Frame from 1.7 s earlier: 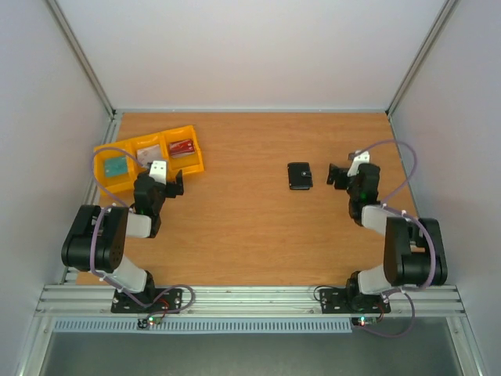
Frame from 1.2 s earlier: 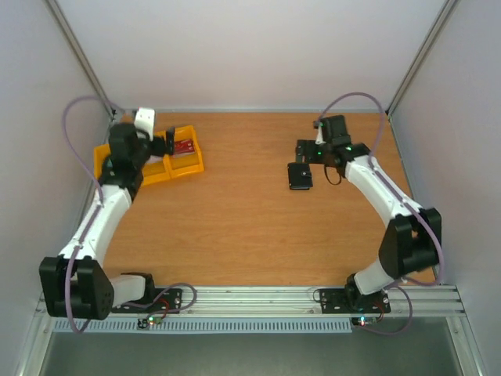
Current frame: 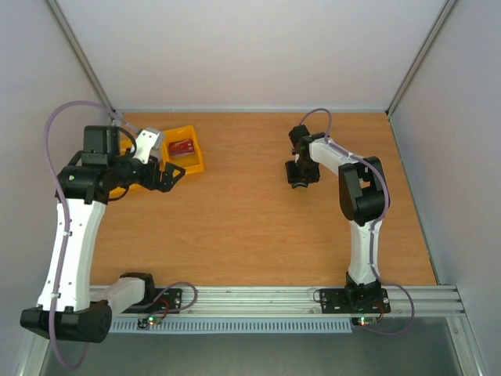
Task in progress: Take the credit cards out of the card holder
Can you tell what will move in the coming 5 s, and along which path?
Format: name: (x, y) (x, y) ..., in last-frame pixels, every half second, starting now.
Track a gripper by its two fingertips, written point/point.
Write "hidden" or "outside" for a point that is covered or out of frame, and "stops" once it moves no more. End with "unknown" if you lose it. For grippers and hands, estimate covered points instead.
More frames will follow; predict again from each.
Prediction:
black card holder: (300, 175) (248, 164) (206, 158) (195, 168) (194, 171) (192, 174) (191, 175) (197, 181) (203, 184) (211, 199) (214, 207)
robot's left gripper: (158, 160)/(185, 172) (178, 177)/(197, 179) (183, 161)/(200, 174) (193, 165)/(194, 166) (186, 170)/(188, 171) (185, 171)/(187, 171) (187, 171)/(189, 171) (191, 176)/(192, 176) (195, 176)/(197, 177) (206, 190)/(206, 193) (209, 199)/(209, 202)
robot's right gripper: (292, 182)/(305, 177) (265, 179)/(277, 168) (198, 186)/(207, 166) (195, 190)/(204, 165) (214, 166)/(224, 142) (195, 182)/(201, 165) (195, 174)/(197, 168) (215, 160)/(215, 159) (230, 201)/(234, 166) (229, 192)/(227, 173) (232, 204)/(228, 188)

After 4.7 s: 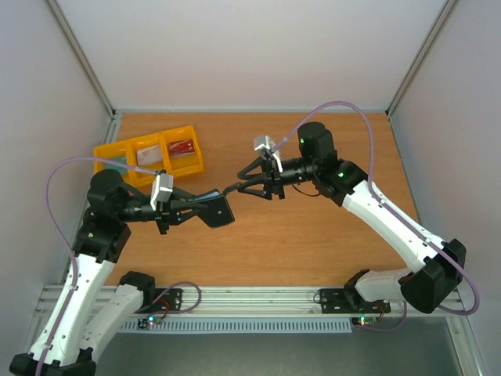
black card holder: (214, 208) (214, 207) (214, 208) (230, 165) (220, 164) (212, 174) (207, 175) (196, 174) (191, 179) (206, 183) (217, 184)
robot's left gripper: (208, 202)/(208, 205) (209, 201)/(209, 205) (211, 207)/(211, 210) (185, 162)/(207, 182) (184, 169)/(205, 183) (193, 178)/(200, 184) (198, 177)/(204, 185) (181, 173)/(182, 174) (178, 184)/(180, 185) (202, 193)/(203, 194) (203, 193)/(210, 209)
robot's right gripper: (239, 191)/(236, 175) (228, 207)/(224, 189) (216, 210)/(215, 209) (248, 157)/(249, 156) (234, 163)/(235, 162) (235, 179)/(235, 178) (226, 176)/(226, 175) (247, 153)/(255, 142) (199, 189)/(205, 167) (218, 186)/(229, 156) (231, 184)/(231, 183)

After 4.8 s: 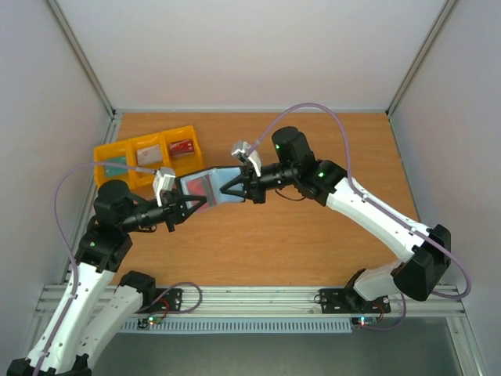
black card holder: (211, 186) (232, 179) (226, 180) (223, 182) (223, 184) (219, 180) (209, 173) (202, 173) (195, 174) (194, 174) (196, 178)
robot's left gripper: (205, 197)/(206, 198) (201, 189)/(207, 204) (201, 181)/(209, 201) (205, 190)/(206, 193) (205, 192)/(206, 198) (201, 185)/(204, 193) (192, 175)/(208, 196) (185, 174)/(206, 194) (184, 174)/(206, 193) (187, 175)/(204, 189) (190, 181)/(193, 183)
robot's right gripper: (221, 189)/(221, 188) (238, 181)/(238, 180) (232, 176)/(232, 175) (230, 185)/(230, 183) (227, 183)/(226, 182) (223, 180)/(223, 178) (216, 172)/(216, 171) (208, 175)/(209, 174) (203, 177)/(203, 176) (203, 175)/(204, 174) (202, 180)/(202, 179)

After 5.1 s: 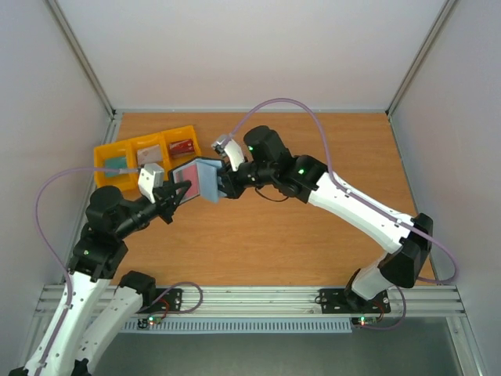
black card holder: (197, 179) (199, 178) (207, 180) (209, 180) (211, 183) (211, 186) (215, 187) (226, 187) stops
robot's left gripper: (190, 181)/(191, 181) (184, 182)/(184, 182) (202, 185)/(202, 186) (204, 185)/(204, 186) (204, 189)/(204, 189) (204, 192)/(204, 192) (205, 192)/(205, 193) (198, 195)/(202, 205) (199, 192)/(201, 198) (203, 201)/(204, 207) (203, 195)/(205, 201)
robot's right gripper: (205, 181)/(205, 180) (262, 148)/(267, 142) (212, 190)/(211, 184) (210, 191)/(209, 188) (237, 170)/(238, 165) (236, 185)/(237, 153) (223, 188)/(223, 186) (235, 185)/(235, 183) stops

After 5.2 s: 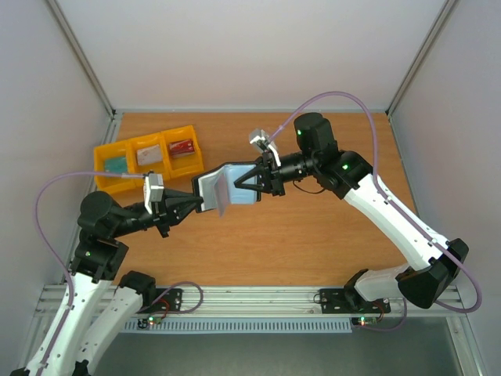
black card holder: (226, 186) (220, 185) (215, 180) (211, 179) (205, 181) (201, 181) (201, 180) (214, 168) (210, 171) (198, 186) (200, 189)
robot's left gripper: (204, 196)/(204, 197) (199, 186)/(203, 194) (196, 184)/(206, 203) (191, 178)/(207, 197) (198, 189)/(200, 191) (196, 189)/(196, 189) (199, 192)/(199, 192) (180, 178)/(196, 187) (201, 189)/(206, 197) (201, 191)/(205, 197) (205, 197)/(205, 197)
robot's right gripper: (235, 185)/(234, 183) (226, 188)/(226, 185) (223, 177)/(223, 175) (220, 179)/(221, 176) (215, 186)/(215, 184) (238, 192)/(236, 161) (221, 189)/(220, 181) (234, 173)/(235, 171) (218, 184)/(219, 182) (217, 197)/(216, 194) (218, 203)/(216, 196)

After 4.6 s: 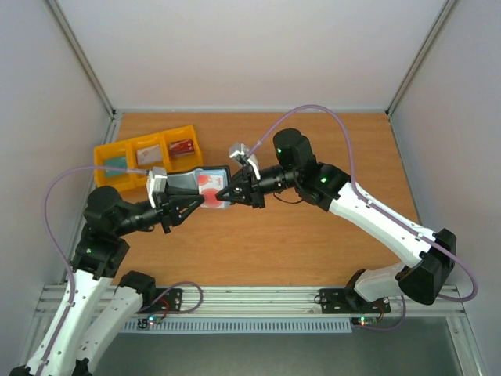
black card holder: (198, 187) (200, 190) (203, 191) (202, 190) (202, 191) (205, 194) (205, 194) (208, 194) stops
robot's left gripper: (203, 192)/(205, 197) (205, 198)/(205, 198) (205, 199)/(205, 199) (205, 198)/(205, 198) (205, 199)/(205, 199) (206, 202)/(206, 202) (206, 202)/(206, 202) (205, 198)/(205, 198) (209, 192)/(210, 196) (210, 194)/(211, 196) (212, 197)/(212, 197)
robot's right gripper: (216, 198)/(216, 196) (219, 208)/(216, 197) (224, 201)/(223, 198) (228, 199)/(228, 198) (229, 201)/(228, 199) (233, 202)/(233, 200) stops

